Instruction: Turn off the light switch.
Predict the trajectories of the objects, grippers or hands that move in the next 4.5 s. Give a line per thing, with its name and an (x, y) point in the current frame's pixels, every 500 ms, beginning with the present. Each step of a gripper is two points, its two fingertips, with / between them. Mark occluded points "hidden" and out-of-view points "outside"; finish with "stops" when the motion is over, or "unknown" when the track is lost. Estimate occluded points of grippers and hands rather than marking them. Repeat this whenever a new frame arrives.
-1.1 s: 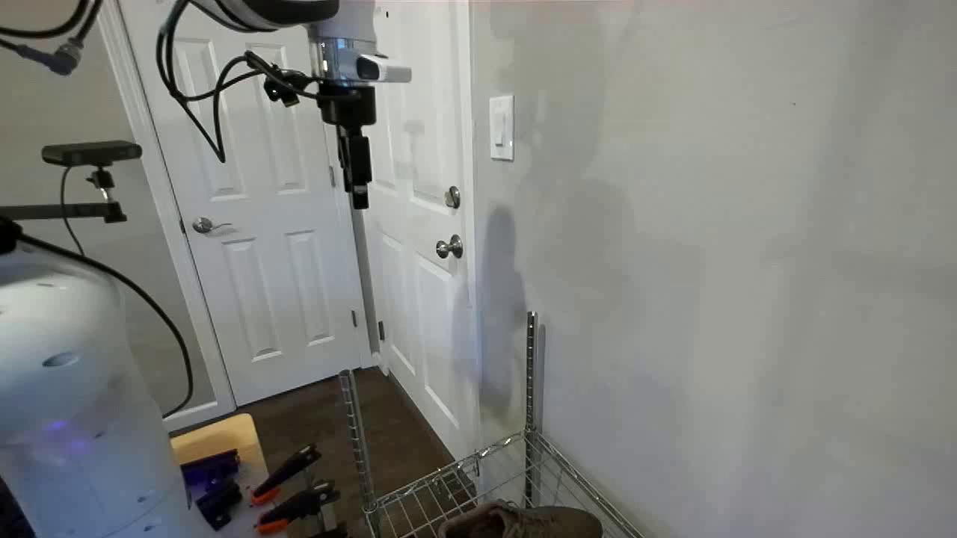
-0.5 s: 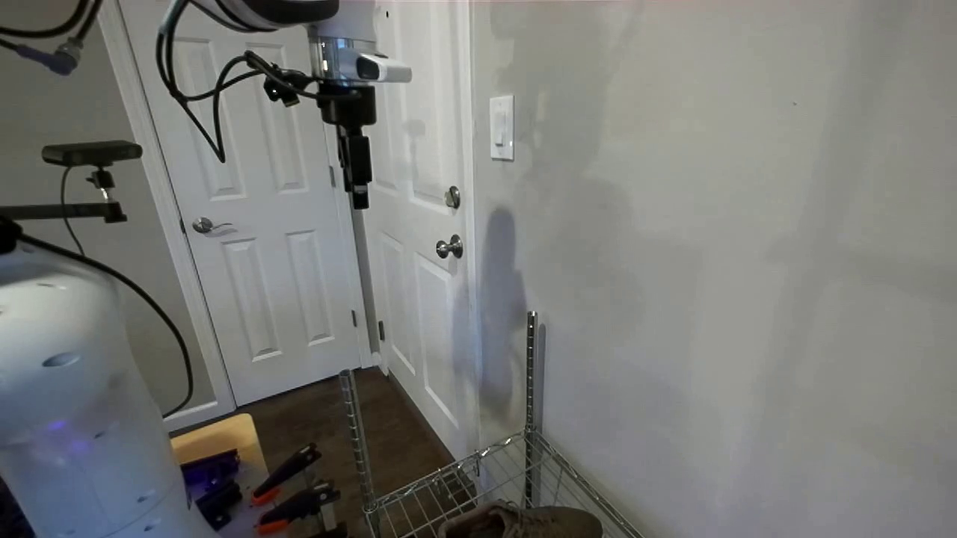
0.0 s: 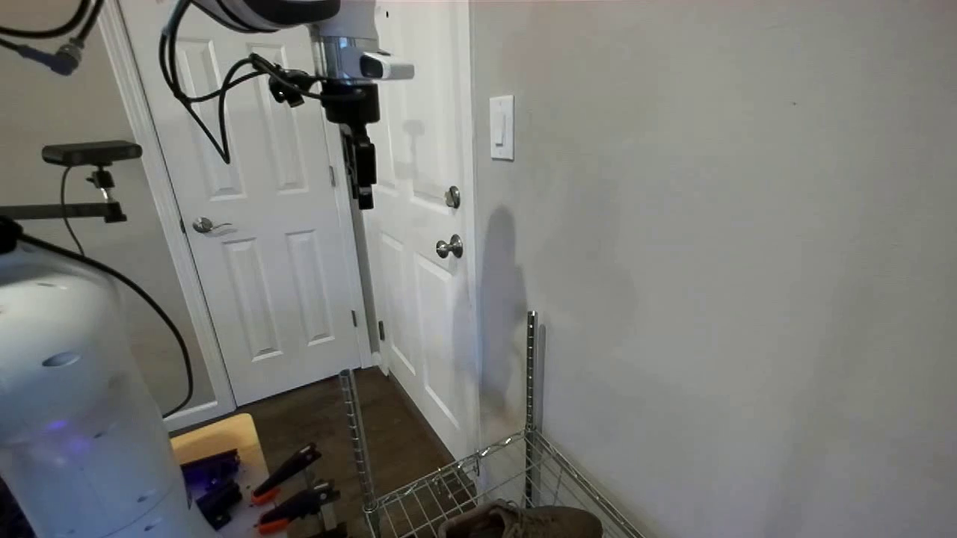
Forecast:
black robot gripper: (366, 208)/(359, 200) (392, 198)/(387, 192) (418, 187)/(415, 184) (444, 177)/(442, 176) (460, 165)/(459, 164) (476, 153)/(475, 152) (487, 145)/(486, 143) (498, 142)/(496, 140) (492, 153)/(490, 152) (469, 181)/(468, 180)

